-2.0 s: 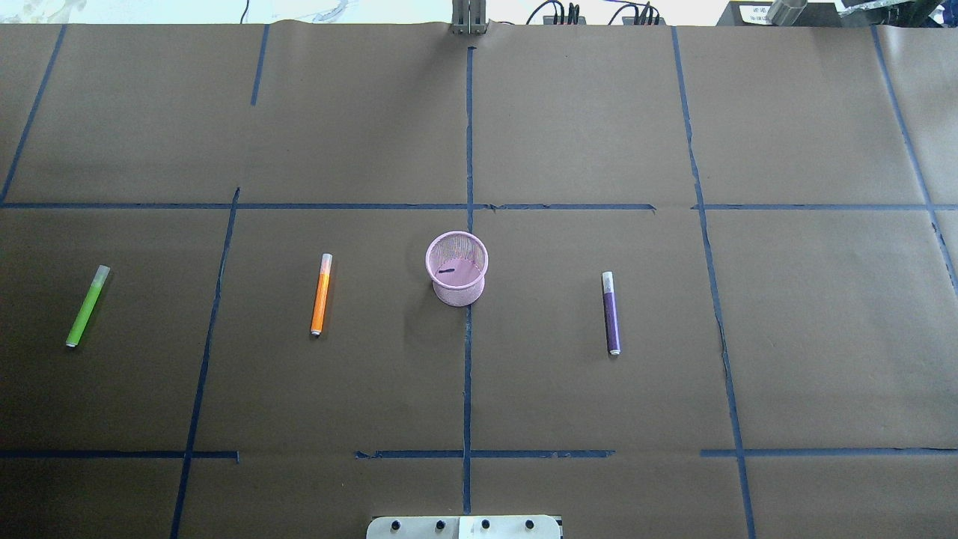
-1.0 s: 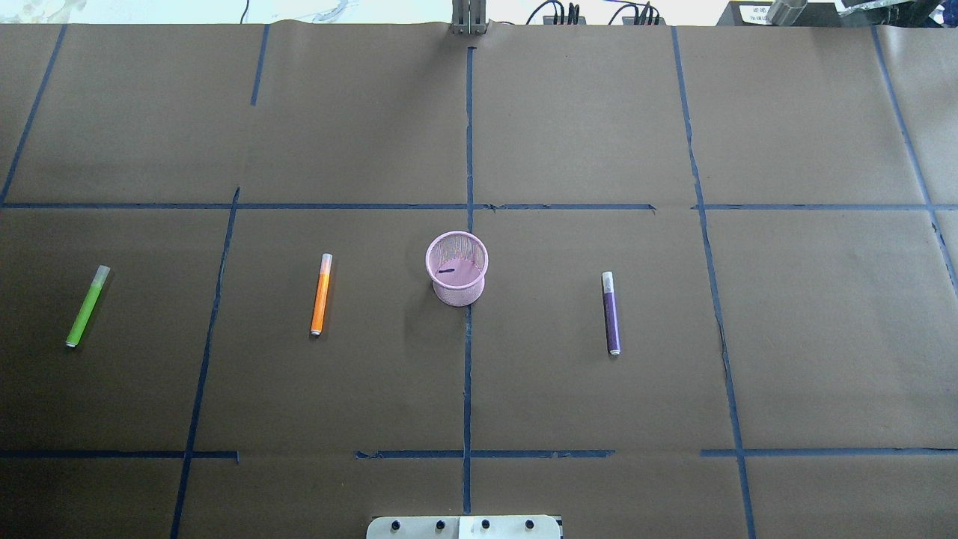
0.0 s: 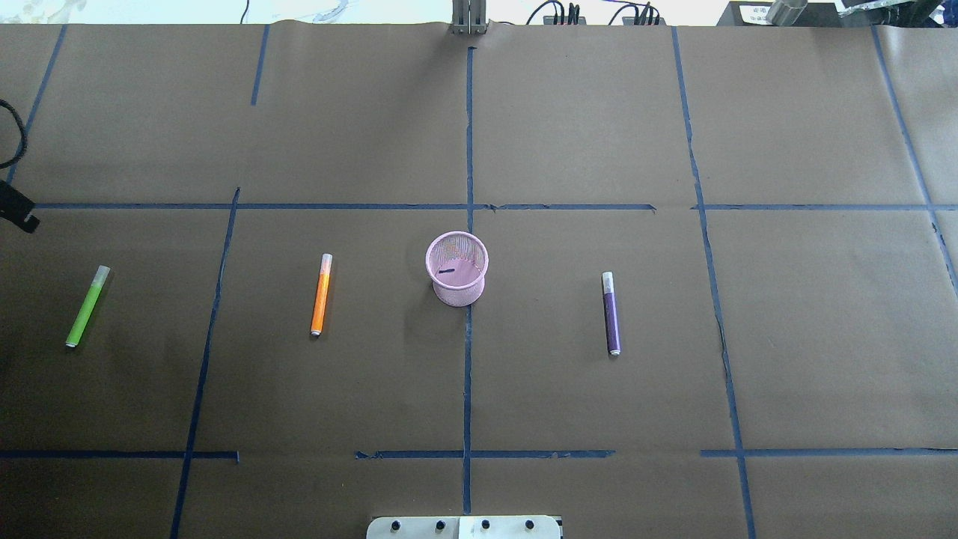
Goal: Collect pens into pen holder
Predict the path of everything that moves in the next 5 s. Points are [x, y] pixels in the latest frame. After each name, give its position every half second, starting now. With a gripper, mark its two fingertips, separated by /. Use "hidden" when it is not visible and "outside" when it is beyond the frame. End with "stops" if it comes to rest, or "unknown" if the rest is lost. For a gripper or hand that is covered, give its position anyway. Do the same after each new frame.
robot's left gripper: outside/[31, 230] [41, 238]/[90, 255] [41, 245]/[89, 263] [49, 251]/[96, 268] [60, 264]/[104, 282] [63, 263]/[108, 280] [75, 267]/[122, 281] [73, 275]/[120, 288] [82, 279]/[121, 291] [87, 279]/[122, 290] [91, 281]/[118, 289]

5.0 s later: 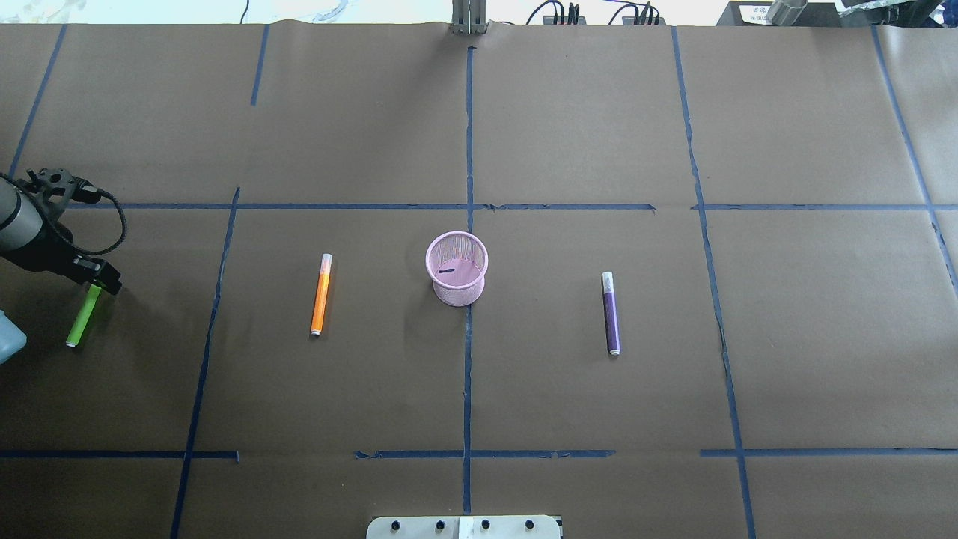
green pen: [87, 307] [87, 307] [88, 307] [103, 297] [156, 262] [210, 226] [286, 210] [382, 210] [416, 209] [438, 209] [460, 208]
robot's left gripper: [90, 281]/[119, 289] [97, 283]/[114, 288] [102, 284]/[110, 287] [106, 280]/[115, 283] [130, 256]/[139, 259] [241, 187]/[250, 191] [354, 171]/[362, 175] [415, 183]/[423, 187] [474, 193]/[481, 197] [483, 208]/[490, 212] [470, 181]/[477, 185]

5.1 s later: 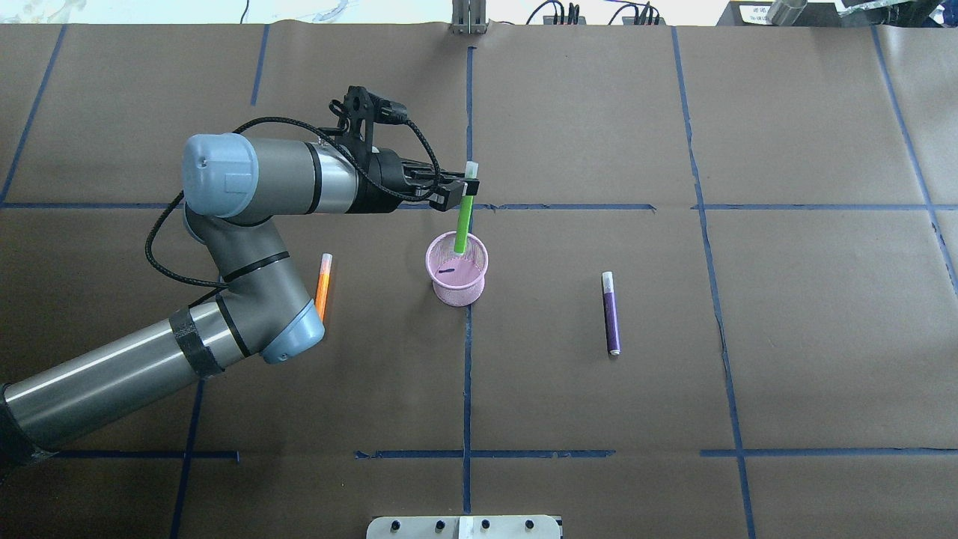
green pen: [465, 208] [464, 241] [461, 264] stops
robot's left gripper: [469, 183]/[476, 187] [465, 196]/[476, 202] [444, 182]/[482, 203] [389, 135]/[435, 145] [337, 142]/[389, 143] [309, 155]/[365, 156] [302, 156]/[359, 158] [302, 155]/[359, 157] [302, 154]/[359, 156] [302, 152]/[360, 155] [296, 155]/[352, 158]

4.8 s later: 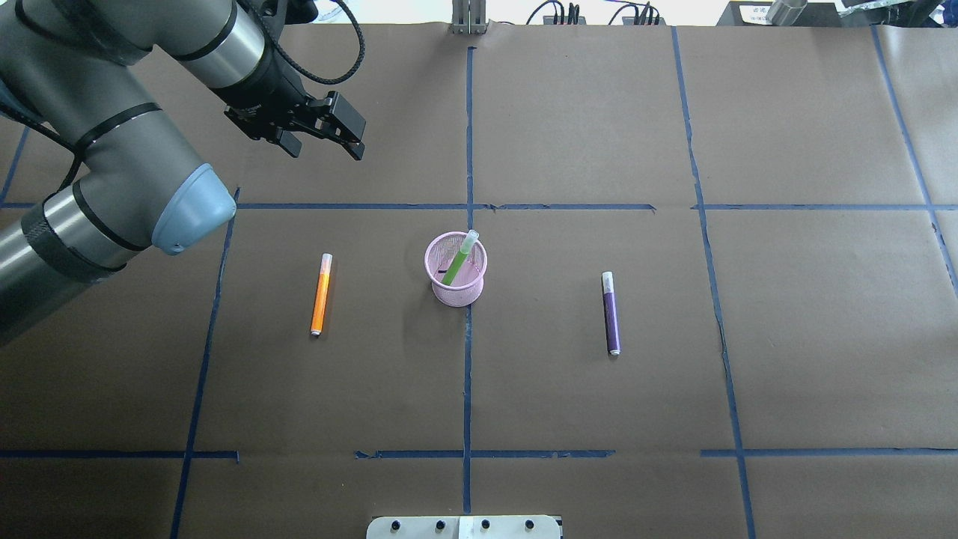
yellow pen: hidden hidden hidden hidden [629, 128] [496, 146] [456, 174] [456, 190] [457, 198] [450, 208] [447, 246]
robot's left gripper: [301, 153]/[358, 155] [282, 162]/[339, 168] [265, 185]/[318, 201] [248, 215]/[299, 235] [255, 230]/[308, 244] [268, 235]/[322, 245] [278, 248]/[331, 259] [278, 253]/[331, 264] [283, 261]/[335, 273] stops
robot's right gripper: outside outside [936, 190]/[945, 189] [762, 157]/[771, 157] [593, 149]/[603, 149] [484, 167]/[495, 167] [447, 198]/[459, 197] [450, 216]/[461, 214] [453, 216]/[464, 215] [446, 225]/[456, 223] [444, 244]/[455, 242]

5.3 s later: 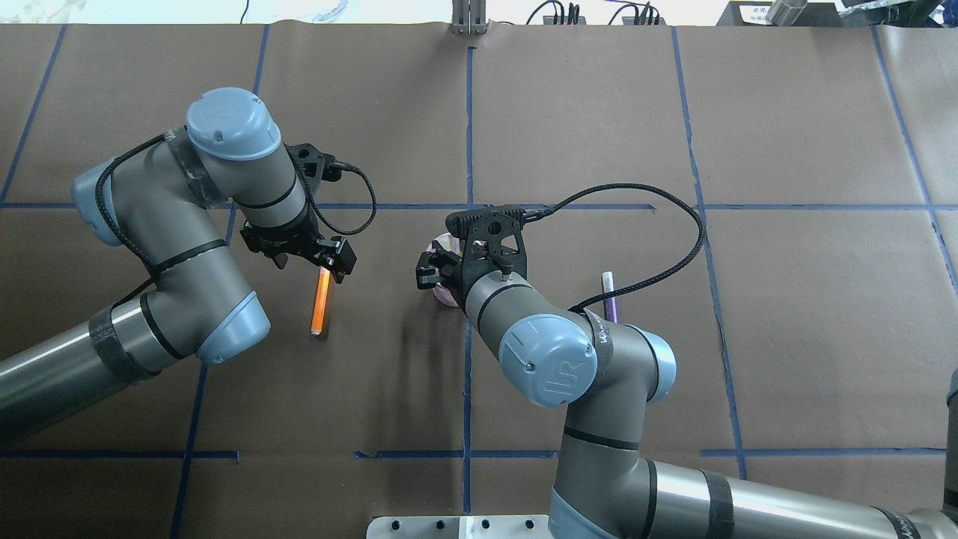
robot's left gripper: [288, 264]/[340, 277] [288, 268]/[340, 280] [292, 282]/[343, 296] [294, 291]/[345, 305] [300, 279]/[350, 292] [301, 279]/[349, 292] [314, 284]/[338, 291] [314, 281]/[336, 287] [315, 281]/[334, 286] [319, 282]/[329, 285] [314, 269]/[324, 271]
robot's right gripper: [436, 246]/[459, 242] [415, 214]/[475, 206] [446, 160]/[506, 156] [506, 156]/[563, 151] [531, 160]/[587, 155] stops

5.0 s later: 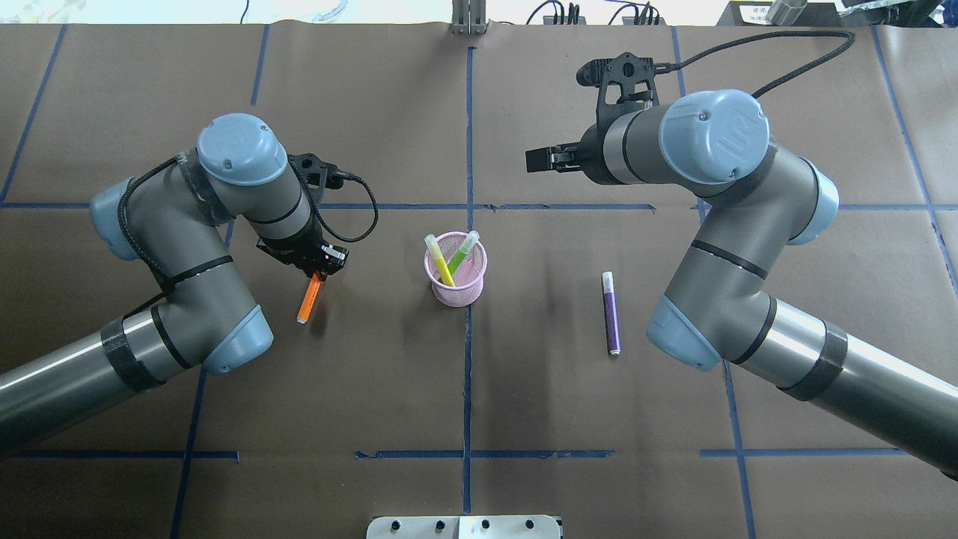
orange pen: [314, 283] [310, 252] [319, 207] [337, 187] [352, 174] [366, 163] [376, 157] [398, 148] [413, 165] [425, 187] [437, 209]
robot's left gripper: [315, 271]/[325, 273] [309, 236]/[318, 237] [317, 195]/[327, 196] [335, 177]/[345, 178] [351, 161]/[362, 162] [370, 146]/[381, 146] [373, 145]/[384, 144] [394, 138]/[405, 137] [414, 126]/[422, 126] [420, 144]/[427, 144] [446, 209]/[452, 211]
robot's right gripper: [535, 162]/[591, 157] [569, 195]/[622, 190] [569, 225]/[624, 221] [571, 238]/[628, 234] [599, 259]/[654, 252] [584, 274]/[638, 270] [578, 289]/[632, 287] [587, 302]/[641, 300] [584, 301]/[638, 299] [584, 294]/[638, 293] [583, 293]/[637, 291]

